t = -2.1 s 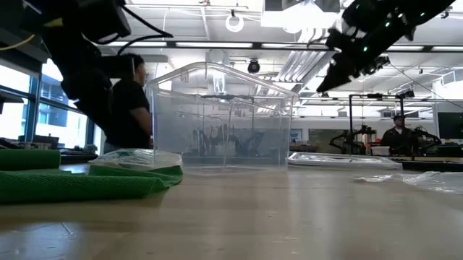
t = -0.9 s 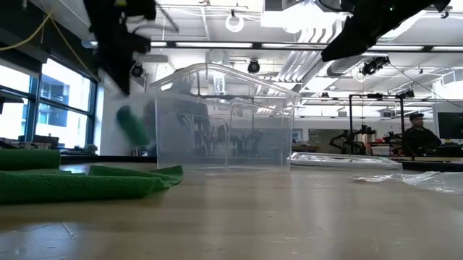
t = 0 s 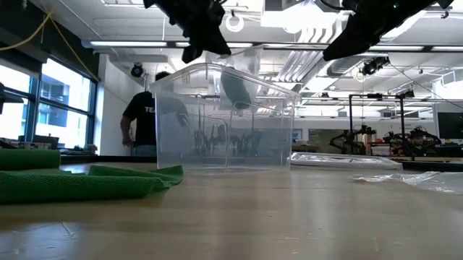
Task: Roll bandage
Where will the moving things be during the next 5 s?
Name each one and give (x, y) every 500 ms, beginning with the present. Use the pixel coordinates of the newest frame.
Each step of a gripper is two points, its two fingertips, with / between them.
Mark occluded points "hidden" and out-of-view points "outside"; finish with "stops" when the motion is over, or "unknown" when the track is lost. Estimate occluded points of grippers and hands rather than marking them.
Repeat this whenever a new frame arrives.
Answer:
clear bag with teal bandage roll: (235, 79) (245, 47) (243, 88) (242, 122) (239, 130) (231, 137) (226, 144) (228, 141) (223, 148) stops
clear plastic bin: (225, 119) (225, 119) (225, 119) (225, 119) (225, 119) (222, 121) (231, 128) (228, 125) (227, 131) stops
robot's left gripper: (230, 55)/(230, 55) (228, 23)/(228, 23) (201, 89)/(201, 89) (237, 89)/(234, 90) (231, 64)/(230, 62) (158, 56)/(153, 44) (174, 97)/(173, 97) (167, 91)/(169, 93) (137, 46)/(139, 44) (22, 115)/(25, 115) (11, 131)/(11, 131)
robot's right gripper: (323, 55)/(324, 59) (323, 55)/(323, 58) (322, 53)/(322, 56) (319, 49)/(320, 53) (316, 56)/(314, 62) (294, 85)/(279, 97) (248, 99)/(249, 104) (242, 90)/(249, 94) (267, 12)/(269, 19) (266, 35)/(265, 42) (271, 69)/(268, 73)

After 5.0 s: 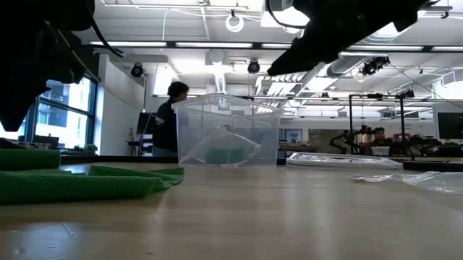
green bandage roll: (76, 178) (76, 178) (76, 178) (99, 173) (158, 154) (209, 176) (221, 198) (221, 197) (216, 194) (209, 190) (222, 190)
robot's left gripper: (11, 131)/(11, 131) outside outside (21, 145)/(21, 145) (78, 158)/(78, 158) (84, 119)/(84, 119) (25, 116)/(25, 116) (25, 143)/(25, 143) (54, 167)/(54, 167) (59, 151)/(59, 151) (122, 123)/(122, 123)
robot's right gripper: (271, 69)/(268, 73) (225, 75)/(215, 94) (157, 165)/(167, 162) (213, 171)/(213, 171) (337, 78)/(337, 78) outside (445, 75)/(390, 74) (396, 159)/(338, 152) outside outside outside

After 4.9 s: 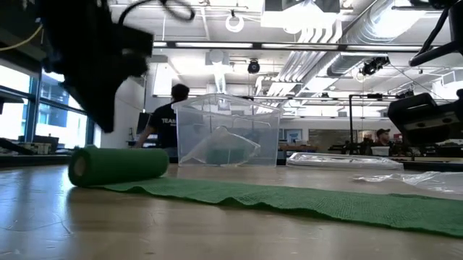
green bandage roll: (221, 190) (224, 190) (227, 190) (237, 190) (246, 192) (255, 194) (279, 192) (287, 190) stops
robot's left gripper: (112, 133)/(112, 133) (143, 147)/(143, 147) (132, 147)/(132, 147) (186, 92)/(186, 92) (195, 94)/(195, 94) (159, 166)/(159, 166) (204, 86)/(204, 86) (233, 96)/(233, 96) (237, 94)/(237, 94) (238, 93)/(238, 93) (225, 107)/(225, 107)

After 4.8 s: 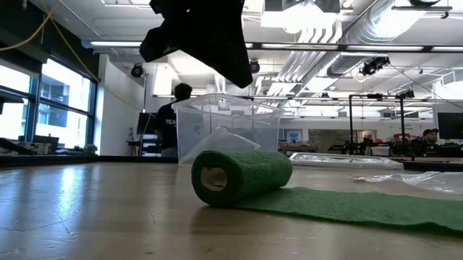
green bandage roll: (284, 191) (284, 191) (295, 190) (296, 190) (345, 192) (342, 188) (368, 191) (383, 190) (444, 185) (451, 177) (450, 178)
robot's left gripper: (250, 86)/(250, 86) (224, 153)/(224, 153) (216, 139)/(216, 139) (314, 37)/(314, 37) (272, 156)/(272, 156) (294, 106)/(294, 106) (295, 141)/(295, 141) (318, 173)/(318, 173) (373, 101)/(373, 101) (451, 71)/(451, 71) outside

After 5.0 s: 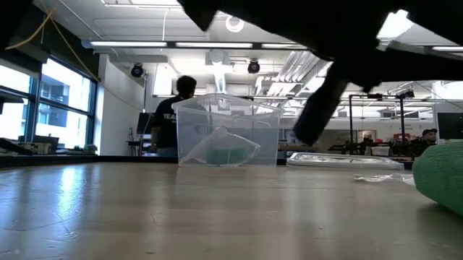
green bandage roll: (450, 178) (450, 177) hidden hidden hidden hidden hidden hidden (428, 119) (386, 151) (364, 182)
robot's left gripper: outside outside (453, 126)/(453, 126) outside outside outside outside outside (255, 144)/(255, 144) (78, 142)/(78, 142) outside
robot's right gripper: outside outside outside outside outside outside outside outside outside (252, 69)/(252, 69) (242, 107)/(230, 107)

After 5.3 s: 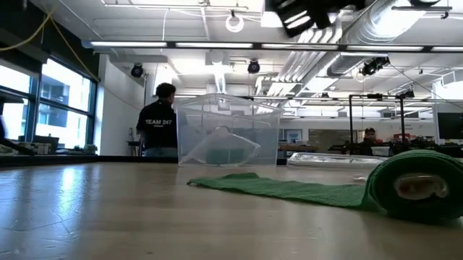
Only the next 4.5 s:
green bandage roll: (376, 188) (376, 188) (376, 188) (378, 188) (333, 104) (361, 60) (362, 47) (403, 118) (318, 166) (259, 167)
robot's left gripper: outside (112, 135)/(112, 135) (26, 143)/(26, 143) (57, 133)/(57, 133) (166, 34)/(166, 34) outside outside outside outside (143, 10)/outside
robot's right gripper: (370, 14)/(327, 34) outside/(423, 51) outside/(363, 148) outside/(376, 207) (344, 110)/(331, 107) (360, 13)/(348, 11) outside outside (294, 121)/(283, 127) (248, 172)/(237, 167)

